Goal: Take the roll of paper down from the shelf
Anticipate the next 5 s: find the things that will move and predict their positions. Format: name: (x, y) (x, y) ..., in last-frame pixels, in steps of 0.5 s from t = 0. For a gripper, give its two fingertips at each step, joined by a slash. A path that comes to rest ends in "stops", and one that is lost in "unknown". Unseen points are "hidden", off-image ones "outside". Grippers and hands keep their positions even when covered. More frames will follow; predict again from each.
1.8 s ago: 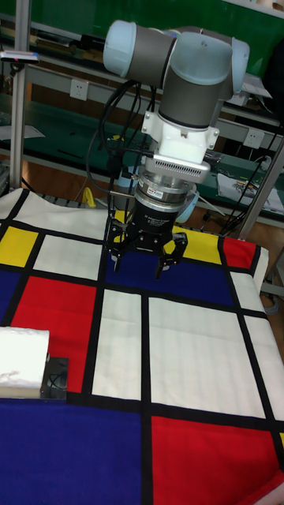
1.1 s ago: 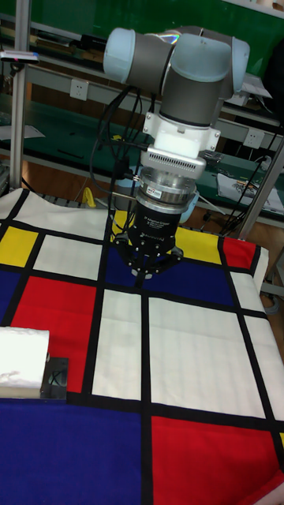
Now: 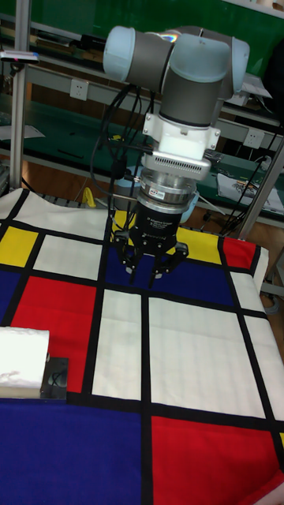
black two-finger gripper: (131, 284)/(150, 288) (117, 283)/(138, 285) (102, 282)/(124, 283) (82, 278)/(106, 279) (59, 274)/(85, 274) (49, 273)/(77, 270) (44, 272)/(71, 268) (42, 277)/(66, 269) (38, 286)/(60, 275) (38, 292)/(61, 277) (40, 294)/(65, 276)

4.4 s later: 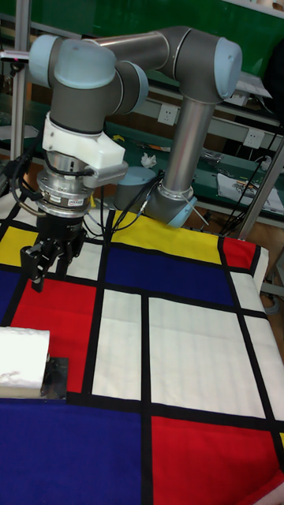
black two-finger gripper: (38, 292)/(60, 277) (40, 294)/(64, 276) (39, 298)/(63, 279) (35, 309)/(58, 290) (35, 323)/(56, 300) (35, 329)/(56, 304) (34, 332)/(55, 307) (33, 335)/(56, 308) (32, 338)/(56, 310) (33, 339)/(58, 310) (34, 339)/(60, 311)

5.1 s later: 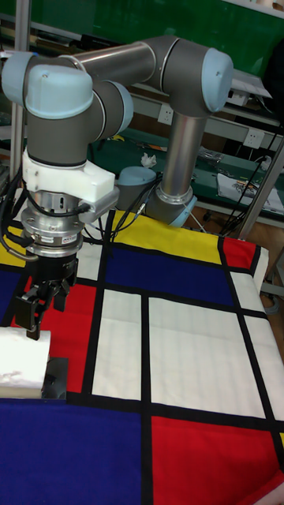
black two-finger gripper: (33, 339)/(59, 311) (22, 344)/(47, 312) (13, 348)/(39, 313) (8, 349)/(33, 313) (6, 348)/(30, 311) (4, 347)/(27, 308) (3, 345)/(24, 305) (7, 347)/(24, 307) (9, 355)/(24, 313) (4, 360)/(18, 318) (5, 364)/(18, 321)

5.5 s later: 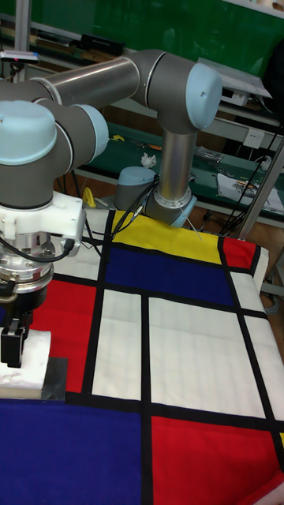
white paper roll: (19, 358) (19, 358) (19, 358) (19, 358) (19, 358) (19, 358) (21, 357) (23, 356) (25, 353) (27, 352) (28, 353)
black two-finger gripper: (14, 367)/(27, 324) (14, 365)/(26, 323) (13, 366)/(25, 324) (11, 370)/(23, 327) (10, 372)/(22, 330) (10, 372)/(22, 330) (15, 369)/(24, 336) (18, 365)/(26, 338) (20, 362)/(28, 337) (22, 360)/(30, 336) (24, 361)/(32, 337)

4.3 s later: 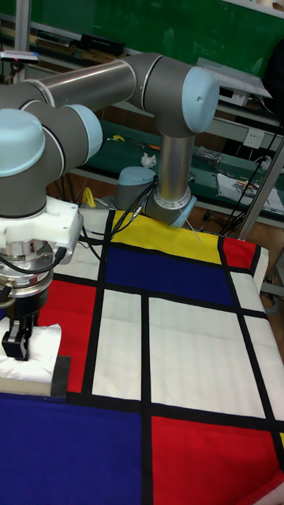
white paper roll: (26, 351) (28, 352) (29, 353) (28, 355) (28, 359) (44, 363) (57, 367) (65, 369) (74, 371) (78, 373) (75, 373)
metal paper roll holder: (23, 373) (23, 373) (23, 373) (23, 375) (23, 379) (23, 379) (23, 379) (24, 381) (24, 382) (23, 383) (21, 383)
black two-finger gripper: (22, 359)/(30, 336) (23, 361)/(31, 337) (25, 362)/(33, 338) (24, 364)/(32, 339) (22, 367)/(31, 342) (39, 371)/(47, 346) (53, 374)/(61, 349) (62, 376)/(69, 351) (70, 379)/(77, 353) (74, 380)/(82, 354) (71, 381)/(80, 355)

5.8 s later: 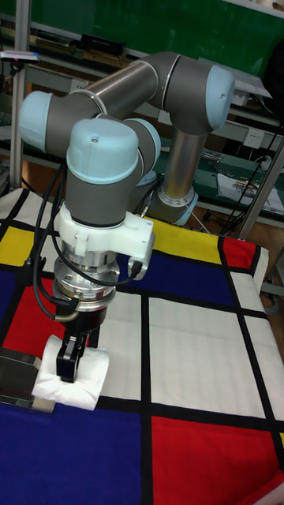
white paper roll: (71, 374) (84, 376) (98, 377) (108, 378) (115, 377) (132, 385) (136, 388) (135, 391) (135, 393) stops
black two-finger gripper: (67, 382)/(78, 355) (81, 383)/(90, 357) (94, 384)/(103, 358) (105, 385)/(114, 359) (112, 385)/(121, 359) (130, 392)/(137, 366) (134, 394)/(142, 366) (134, 393)/(143, 361) (134, 392)/(144, 357) (136, 389)/(147, 352) (138, 387)/(150, 348)

